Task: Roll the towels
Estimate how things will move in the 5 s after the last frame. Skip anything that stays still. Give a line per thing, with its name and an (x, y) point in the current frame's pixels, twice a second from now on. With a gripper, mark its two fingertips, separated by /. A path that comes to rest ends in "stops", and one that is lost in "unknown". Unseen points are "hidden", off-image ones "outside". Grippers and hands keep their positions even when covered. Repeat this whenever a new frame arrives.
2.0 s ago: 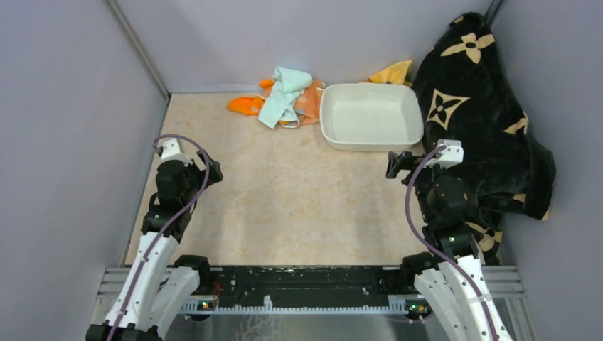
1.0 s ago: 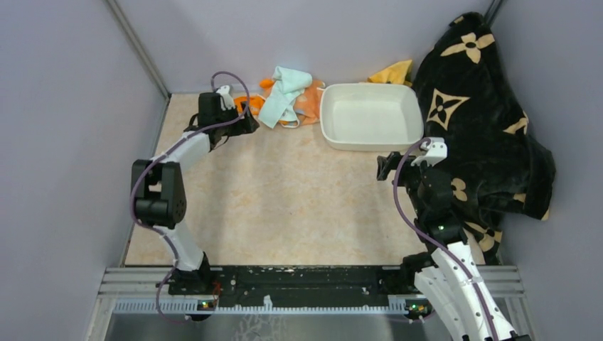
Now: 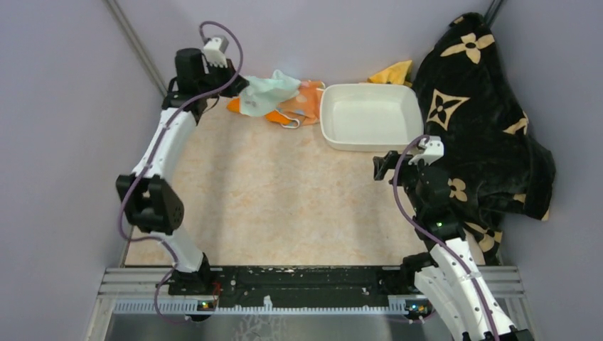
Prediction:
mint green towel: (267, 93) (226, 130) (302, 164) (290, 153) (287, 180) (285, 180) (285, 180) (295, 181) (308, 182) stops
robot's left gripper: (249, 83)/(249, 83) (225, 81)/(225, 81) (298, 108)/(298, 108) (253, 133)/(253, 133) (210, 170)/(227, 166) (211, 194)/(228, 185) (213, 192)/(229, 182) (224, 197)/(238, 189) (241, 205)/(248, 201) (245, 209)/(253, 206) (247, 205)/(247, 205)
robot's right gripper: (376, 156)/(404, 158) (358, 159)/(382, 156) (358, 158)/(382, 153) (360, 159)/(385, 154) (347, 171)/(366, 170) (341, 174)/(351, 175) (339, 173)/(344, 172) (365, 180)/(366, 180) (373, 187)/(373, 187) stops

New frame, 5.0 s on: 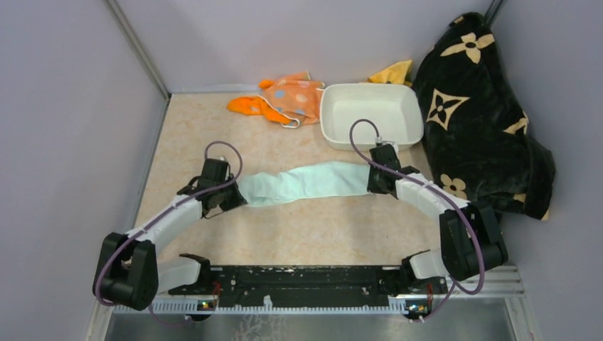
mint green towel: (306, 183) (306, 159) (308, 159) (313, 210) (316, 205) (316, 189) (316, 196) (317, 200) (316, 200) (317, 204) (317, 205)
robot's left gripper: (246, 202)/(246, 202) (222, 124)/(222, 124) (216, 153)/(216, 153) (230, 178)/(230, 178) (241, 172)/(241, 172) (243, 162)/(243, 162) (240, 183)/(240, 183) (243, 214)/(243, 214) (243, 211)/(243, 211) (243, 219)/(243, 219) (235, 213)/(244, 206)
robot's right gripper: (373, 187)/(374, 187) (397, 134)/(398, 134) (409, 151)/(409, 151) (400, 178)/(401, 178) (390, 171)/(390, 171) (386, 159)/(386, 159) (393, 182)/(393, 182) (392, 206)/(393, 206) (394, 202)/(394, 203) (394, 214)/(394, 214) (390, 202)/(402, 209)

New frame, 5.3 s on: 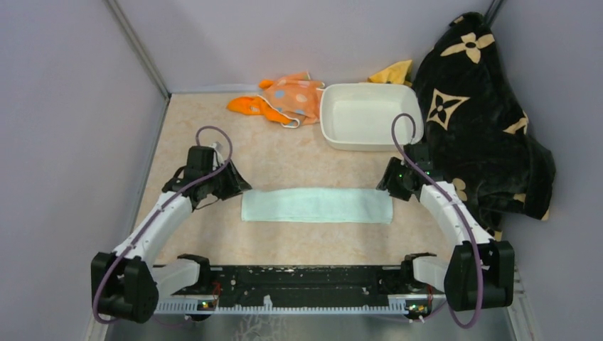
mint green towel: (317, 205) (317, 205) (316, 204) (316, 203) (316, 203) (317, 203) (316, 203) (328, 201) (319, 202) (304, 202) (300, 202)
robot's left gripper: (243, 191)/(251, 187) (250, 195)/(251, 195) (241, 194)/(248, 191) (256, 200)/(264, 198) (250, 211)/(261, 208) (236, 194)/(254, 189) (228, 196)/(245, 191) (234, 199)/(249, 194) (249, 205)/(258, 200) (257, 205)/(260, 203) (260, 207)/(261, 206)
robot's right gripper: (379, 187)/(391, 193) (375, 189)/(385, 194) (377, 188)/(389, 192) (373, 199)/(384, 204) (380, 201)/(391, 205) (385, 201)/(395, 205) (383, 205)/(387, 206) (401, 199)/(402, 200) (355, 191)/(356, 191) (291, 194)/(292, 194) (272, 199)/(273, 199)

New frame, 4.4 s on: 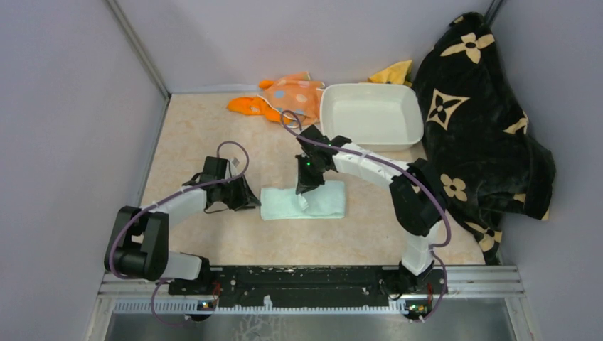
mint green towel: (304, 202) (300, 202) (297, 201) (296, 201) (295, 202) (295, 202) (294, 202) (291, 200) (288, 199) (292, 199) (293, 198)
robot's left gripper: (256, 206)/(260, 203) (260, 207)/(261, 206) (262, 208)/(262, 208) (259, 207)/(261, 206) (251, 200)/(259, 197) (262, 212)/(265, 210) (261, 191)/(268, 188) (265, 196)/(270, 193) (268, 165)/(282, 162) (253, 200)/(268, 194) (277, 176)/(287, 173)
robot's right gripper: (298, 192)/(299, 192) (272, 198)/(273, 198) (266, 198)/(267, 198) (260, 199)/(269, 199) (296, 191)/(305, 192) (316, 207)/(325, 209) (312, 181)/(318, 182) (315, 190)/(321, 191) (309, 215)/(316, 215) (315, 203)/(326, 200) (309, 225)/(315, 223)

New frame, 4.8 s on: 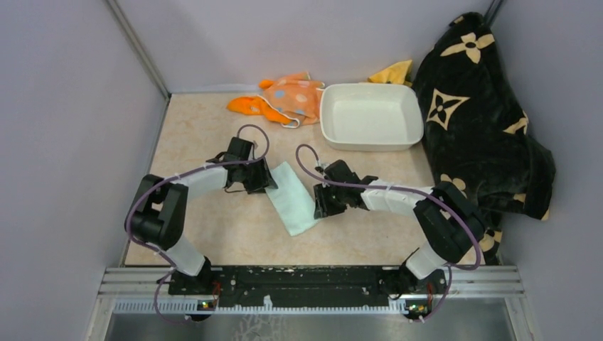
robot's left gripper: (267, 191)/(277, 187) (280, 161)/(293, 158) (240, 186)/(255, 178) (238, 210)/(252, 200) (243, 217)/(256, 206) (251, 215)/(261, 205) (260, 214)/(267, 208) (256, 210)/(266, 202) (250, 215)/(263, 207) (260, 213)/(271, 205) (265, 210)/(271, 204)
robot's right gripper: (315, 216)/(322, 214) (306, 219)/(316, 214) (305, 227)/(312, 214) (306, 232)/(309, 220) (292, 224)/(292, 223) (285, 226)/(286, 225) (284, 227)/(285, 226) (285, 225)/(286, 225) (290, 223)/(290, 223) (290, 220)/(291, 220) (290, 216)/(292, 216)

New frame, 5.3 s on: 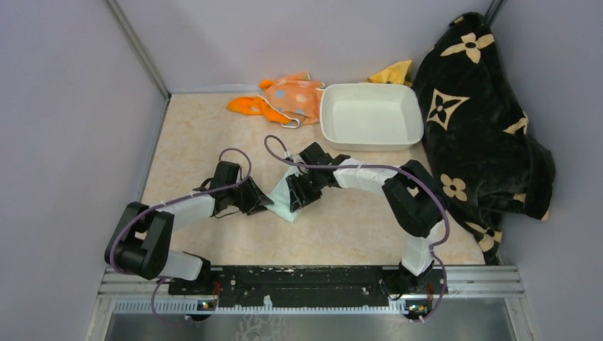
mint green towel: (292, 192) (295, 191) (294, 191) (293, 191) (286, 199) (287, 202) (288, 201) (288, 200) (289, 200) (287, 200) (280, 203)
robot's left gripper: (267, 207)/(272, 202) (267, 207)/(272, 202) (267, 207)/(273, 202) (267, 208)/(273, 202) (254, 206)/(267, 195) (253, 217)/(266, 206) (261, 215)/(269, 208) (265, 212)/(272, 207) (265, 212)/(272, 206) (264, 212)/(273, 204) (247, 213)/(262, 203)
robot's right gripper: (291, 211)/(298, 207) (277, 213)/(286, 201) (284, 223)/(290, 213) (287, 215)/(289, 212) (281, 223)/(282, 223) (283, 222)/(284, 222) (285, 222)/(286, 222) (278, 217)/(286, 210) (283, 226)/(289, 216) (286, 217)/(287, 215) (276, 223)/(276, 222)

